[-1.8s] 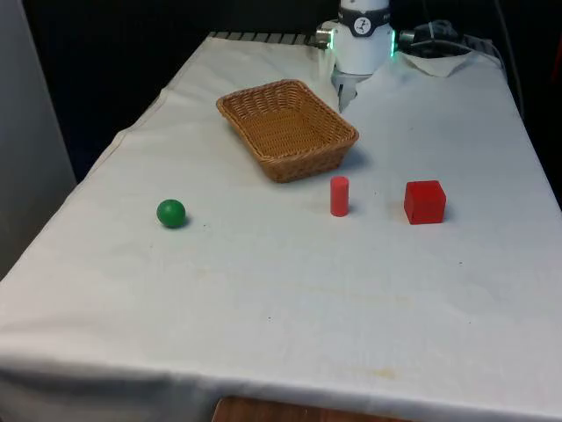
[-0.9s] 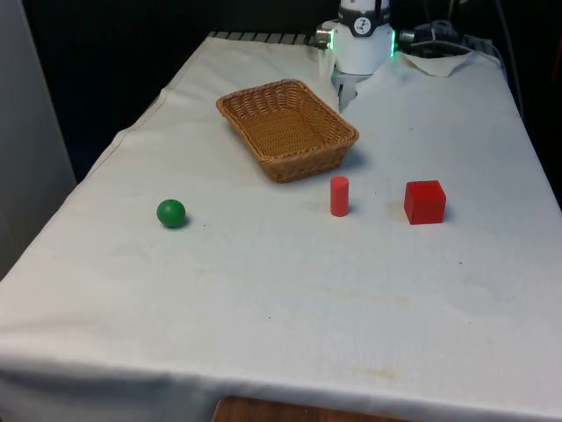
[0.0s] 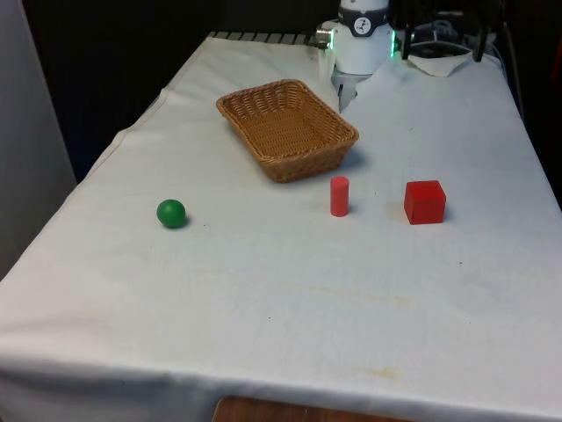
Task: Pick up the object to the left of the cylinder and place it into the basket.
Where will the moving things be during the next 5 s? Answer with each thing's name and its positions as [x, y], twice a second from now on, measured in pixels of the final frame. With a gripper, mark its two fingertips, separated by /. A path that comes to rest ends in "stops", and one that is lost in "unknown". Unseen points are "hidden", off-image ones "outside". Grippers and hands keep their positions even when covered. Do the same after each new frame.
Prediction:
red cube: [425, 202] [425, 202] [425, 202] [425, 202] [425, 202] [425, 202] [425, 202] [423, 203] [428, 189] [428, 165] [428, 136]
black two-finger gripper: [405, 58]/[477, 61] [412, 85]/[481, 87] [418, 119]/[485, 121] [417, 149]/[482, 149] [412, 174]/[475, 172] [406, 191]/[466, 190] [402, 204]/[452, 201] [405, 211]/[442, 209] [408, 198]/[447, 195] [407, 175]/[448, 171] [407, 147]/[448, 141]

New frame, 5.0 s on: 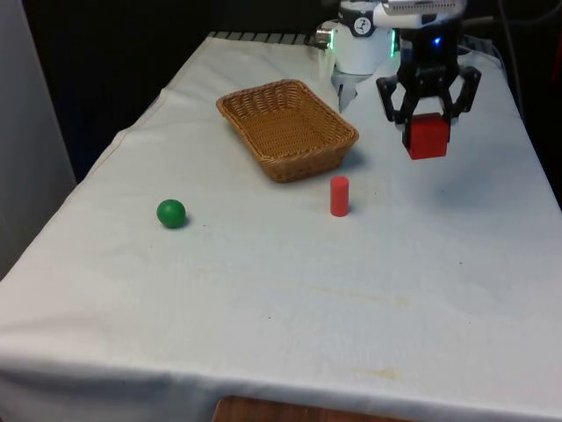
red cube: [428, 136] [413, 121] [398, 107] [376, 103] [353, 99] [330, 98] [306, 101] [295, 111] [288, 121] [281, 132] [278, 133]
black two-finger gripper: [407, 147]/[448, 141] [393, 131]/[433, 126] [379, 117]/[417, 112] [357, 112]/[394, 108] [335, 108]/[370, 104] [313, 107]/[346, 103] [289, 110]/[322, 106] [279, 119]/[311, 116] [272, 129]/[303, 126] [265, 139]/[296, 136] [256, 135]/[304, 131]

